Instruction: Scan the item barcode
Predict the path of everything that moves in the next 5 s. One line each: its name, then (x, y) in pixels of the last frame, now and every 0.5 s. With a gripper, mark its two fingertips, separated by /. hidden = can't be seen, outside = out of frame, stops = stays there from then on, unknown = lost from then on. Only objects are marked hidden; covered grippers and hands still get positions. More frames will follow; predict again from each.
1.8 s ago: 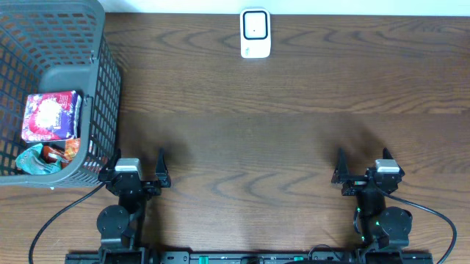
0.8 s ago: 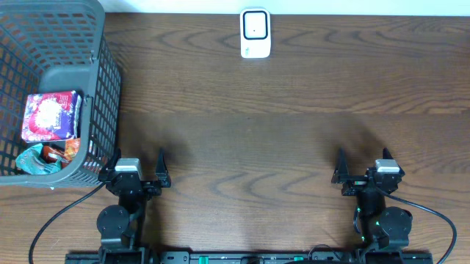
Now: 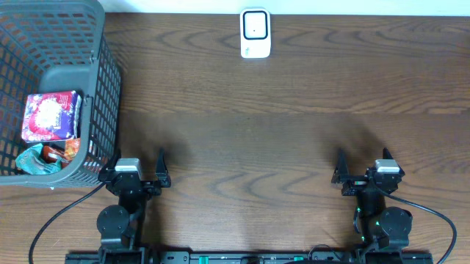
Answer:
left gripper: (118, 149)/(161, 148) (144, 147)/(181, 154) (135, 107)/(176, 116) (126, 68)/(172, 77) (90, 36)/(131, 52) (15, 16)/(35, 45) (21, 23)/(40, 53) (70, 62)/(75, 87) (77, 77)/(79, 99) (75, 89)/(76, 110) (71, 99)/(73, 121)

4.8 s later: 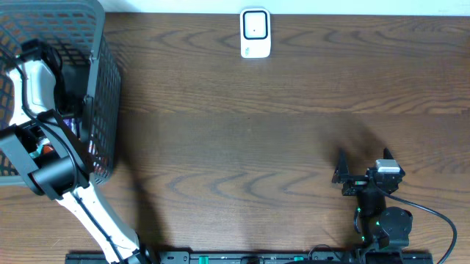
purple and red floral packet: (51, 116) (51, 116) hidden (66, 10) (201, 52) (257, 94) (279, 101) stops
left gripper: (72, 97)/(73, 119) (68, 97)/(72, 121) (35, 36)/(51, 63) (55, 8)/(66, 33) (200, 35)/(201, 63) (266, 74)/(261, 94) (255, 59)/(255, 81) (127, 31)/(135, 53) (49, 69)/(57, 87) (81, 99)/(72, 121) (79, 120)/(72, 141)

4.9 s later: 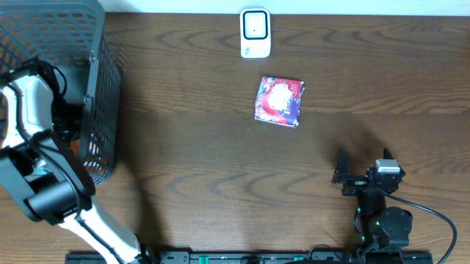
purple and red floral packet: (279, 101) (279, 101) (279, 101) (279, 101) (279, 101) (281, 101) (288, 101) (295, 101) stops
small orange packet: (75, 150) hidden (70, 131) hidden hidden hidden hidden (261, 114) stops
left gripper: (79, 117)/(72, 139) (76, 129)/(70, 147) (66, 106)/(60, 120) (45, 50)/(45, 68) (154, 53)/(152, 72) (245, 60)/(242, 79) (267, 81)/(260, 98) (289, 103)/(279, 117) (232, 42)/(232, 68) (164, 16)/(172, 45) (82, 11)/(94, 37)

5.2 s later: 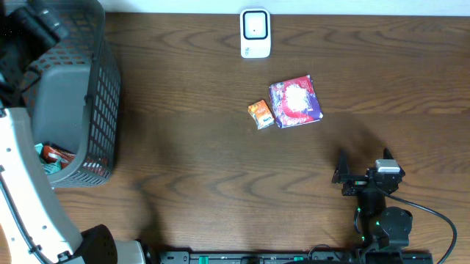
teal crinkled packet: (37, 161) (37, 161) (37, 161) (37, 161) (37, 161) (41, 147) (48, 127) (49, 144) (56, 144) (56, 146) (55, 148)
red snack bar: (70, 159) (70, 159) (70, 159) (70, 159) (70, 159) (72, 141) (74, 117) (87, 117) stops
left gripper: (53, 10)/(67, 35) (42, 65)/(54, 79) (60, 106)/(46, 123) (70, 127)/(56, 142) (71, 140)/(57, 152) (62, 122)/(50, 136) (49, 94)/(39, 114) (68, 102)/(52, 125) (73, 110)/(54, 132) (67, 121)/(52, 140) (66, 133)/(54, 149)

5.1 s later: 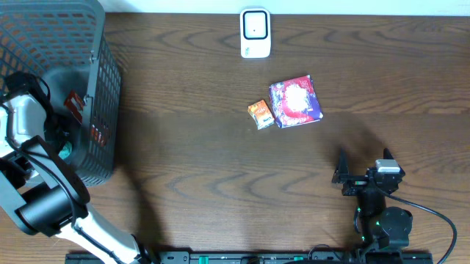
teal crinkled packet: (55, 149) hidden (200, 41) (216, 74) (240, 111) (252, 118) stops
left gripper: (66, 136)/(54, 151) (35, 84)/(29, 103) (156, 61)/(150, 79) (223, 78)/(215, 94) (250, 109)/(241, 124) (256, 99)/(246, 118) (186, 41)/(182, 67) (93, 38)/(101, 59) (62, 62)/(68, 79) (87, 90)/(78, 105) (86, 93)/(77, 105)

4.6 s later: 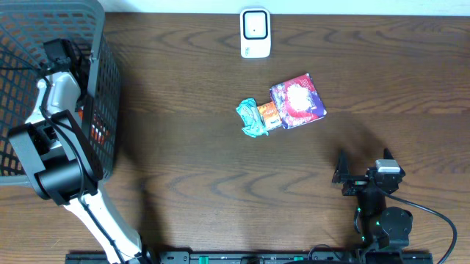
red snack bar: (87, 117) (86, 117) (84, 74) (130, 62) (211, 95) (216, 99) stops
left gripper: (87, 94)/(78, 107) (85, 92)/(76, 105) (74, 54)/(75, 70) (124, 40)/(123, 56) (220, 72)/(208, 81) (231, 64)/(229, 84) (202, 81)/(206, 109) (195, 89)/(199, 117) stops
right gripper: (342, 149)/(386, 148) (342, 149)/(386, 148) (342, 149)/(386, 148) (342, 149)/(386, 148) (342, 149)/(386, 148) (342, 149)/(386, 148) (342, 149)/(386, 148) (344, 147)/(389, 146) (325, 155)/(353, 141) (339, 128)/(375, 118) (322, 88)/(329, 72)

